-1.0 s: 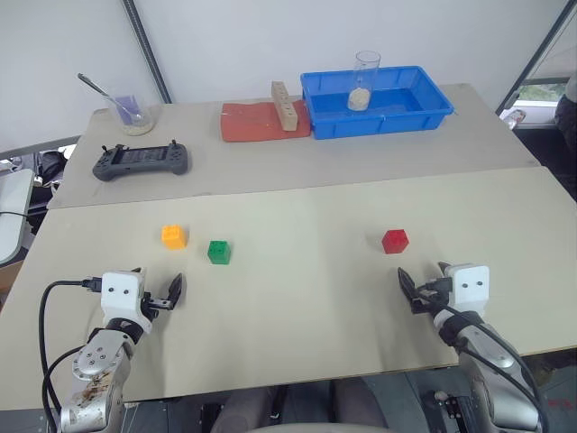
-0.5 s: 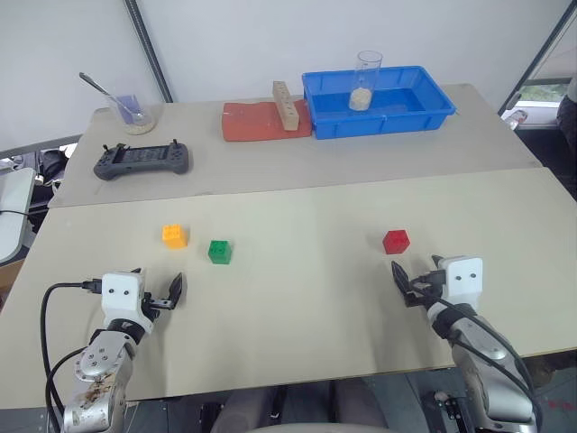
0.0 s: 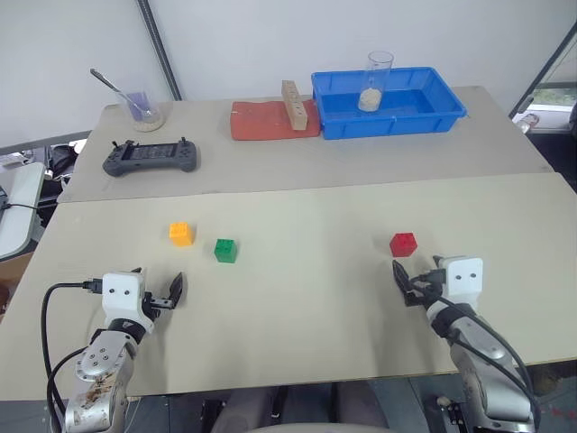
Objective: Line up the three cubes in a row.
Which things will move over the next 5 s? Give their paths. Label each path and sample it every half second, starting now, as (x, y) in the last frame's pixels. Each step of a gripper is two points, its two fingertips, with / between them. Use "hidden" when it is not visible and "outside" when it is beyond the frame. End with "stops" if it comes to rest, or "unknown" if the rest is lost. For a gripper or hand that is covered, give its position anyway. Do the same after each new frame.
red cube: (403, 244) (405, 244) (401, 241) (403, 239) (362, 260) (339, 278) (336, 283) (337, 283) (343, 283) stops
green cube: (225, 251) (226, 249) (220, 250) (219, 251) (215, 252) (219, 250) (219, 249) (221, 249) (228, 245) (233, 244) (233, 240)
yellow cube: (181, 234) (182, 232) hidden hidden hidden (175, 233) (174, 233) (176, 231) (184, 228) (188, 226) (190, 226)
left gripper: (141, 268)/(181, 272) (179, 213)/(206, 249) (267, 202)/(272, 255) (280, 205)/(283, 258) (272, 233)/(273, 285) (259, 262)/(267, 313) (237, 264)/(257, 307) (208, 257)/(242, 281) (202, 244)/(238, 258) (211, 239)/(246, 250) (223, 241)/(240, 245)
right gripper: (393, 260)/(433, 256) (397, 275)/(434, 262) (388, 249)/(423, 240) (388, 240)/(415, 237) (352, 270)/(363, 251) (333, 292)/(334, 267) (343, 294)/(335, 258) (344, 274)/(338, 227) (309, 244)/(310, 196) (303, 237)/(307, 189) (305, 237)/(308, 189)

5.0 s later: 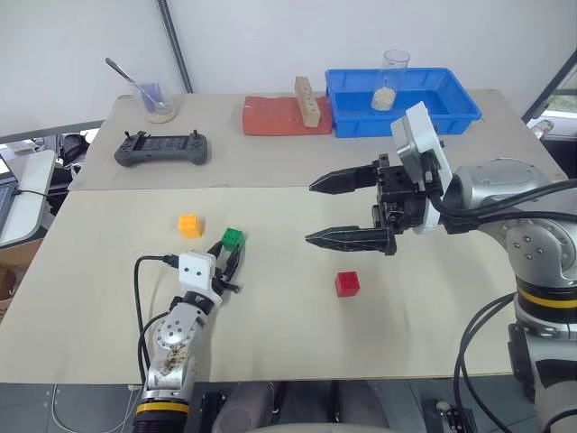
red cube: (347, 284) (341, 283) (341, 283) (341, 283) (340, 283) stops
green cube: (233, 240) (293, 282) (307, 284) stops
yellow cube: (190, 226) (180, 229) (180, 229) (180, 229) (178, 230) (176, 231) (179, 229) (190, 230) (239, 244) (272, 289) (274, 289)
left gripper: (223, 241)/(240, 245) (285, 274)/(292, 291) (299, 274)/(303, 293) (302, 277)/(306, 300) (279, 268)/(289, 305) (186, 250)/(221, 267) (156, 237)/(192, 236) (179, 230)/(201, 229) (232, 240)/(248, 253) (272, 278)/(279, 300) (275, 277)/(279, 300)
right gripper: (305, 237)/(308, 189) (334, 253)/(334, 205) (346, 270)/(347, 223) (347, 272)/(347, 225) (338, 266)/(338, 219) (309, 243)/(309, 191) (292, 232)/(293, 181) (302, 234)/(305, 184) (321, 255)/(323, 204) (325, 292)/(324, 239) (325, 290)/(325, 237)

